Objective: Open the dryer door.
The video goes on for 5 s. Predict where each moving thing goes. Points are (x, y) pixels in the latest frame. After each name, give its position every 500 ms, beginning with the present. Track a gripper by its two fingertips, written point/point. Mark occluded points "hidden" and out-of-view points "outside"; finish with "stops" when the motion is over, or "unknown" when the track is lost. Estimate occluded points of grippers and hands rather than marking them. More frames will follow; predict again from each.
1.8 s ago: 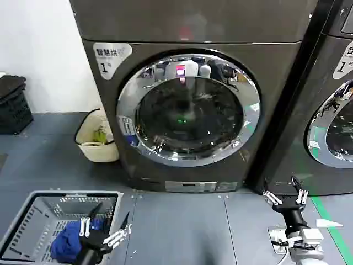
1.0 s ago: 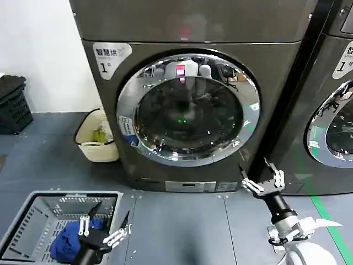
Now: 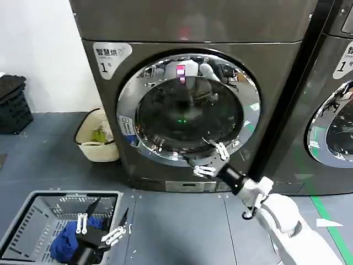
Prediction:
round chrome and glass dryer door: (189, 110) (189, 110) (189, 110) (189, 110) (189, 110) (189, 110) (189, 110) (188, 112) (187, 115) (187, 123) (189, 132)
left gripper: (100, 198)/(129, 207) (99, 198)/(127, 206) (97, 197)/(126, 206) (96, 197)/(125, 206) (96, 197)/(125, 206) (96, 197)/(124, 207) (96, 197)/(124, 207) (94, 197)/(124, 206) (91, 196)/(122, 204) (82, 182)/(110, 192) (77, 167)/(102, 180)
right gripper: (182, 155)/(202, 137) (167, 148)/(185, 129) (154, 142)/(172, 124) (142, 138)/(160, 120) (131, 134)/(148, 117) (124, 133)/(140, 116) (120, 134)/(136, 116) (117, 141)/(134, 123) (116, 152)/(132, 131) (124, 172)/(135, 146) (136, 197)/(141, 162)

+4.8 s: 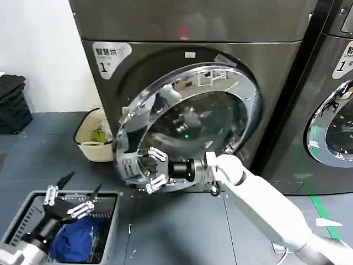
round chrome and glass dryer door: (187, 128) (192, 139) (197, 149) (201, 154) (206, 158) (209, 162) (211, 163) (250, 179) (311, 181) (318, 170) (325, 159)
left gripper: (75, 172)/(101, 183) (81, 160)/(103, 175) (91, 150)/(110, 170) (121, 149)/(136, 173) (151, 148)/(162, 176) (179, 147)/(187, 179) (197, 149)/(204, 180) (223, 153)/(231, 182) (249, 155)/(256, 181) (262, 155)/(268, 180) (274, 154)/(281, 180)
right gripper: (131, 187)/(137, 156) (145, 212)/(146, 173) (168, 230)/(164, 185) (227, 217)/(225, 178) (286, 204)/(286, 171) (333, 193)/(334, 166) outside outside outside outside outside

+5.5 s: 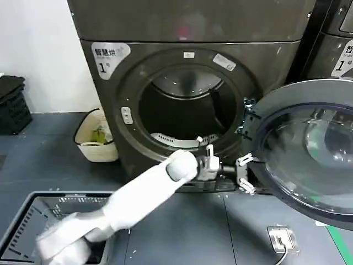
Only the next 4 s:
left gripper: (266, 162)/(273, 194) (215, 175)/(203, 200) (164, 184)/(147, 196) (129, 188)/(112, 192) (113, 185)/(98, 189) (96, 189)/(82, 193) (83, 199)/(70, 203) (73, 206)/(61, 210) (66, 212)/(55, 215)

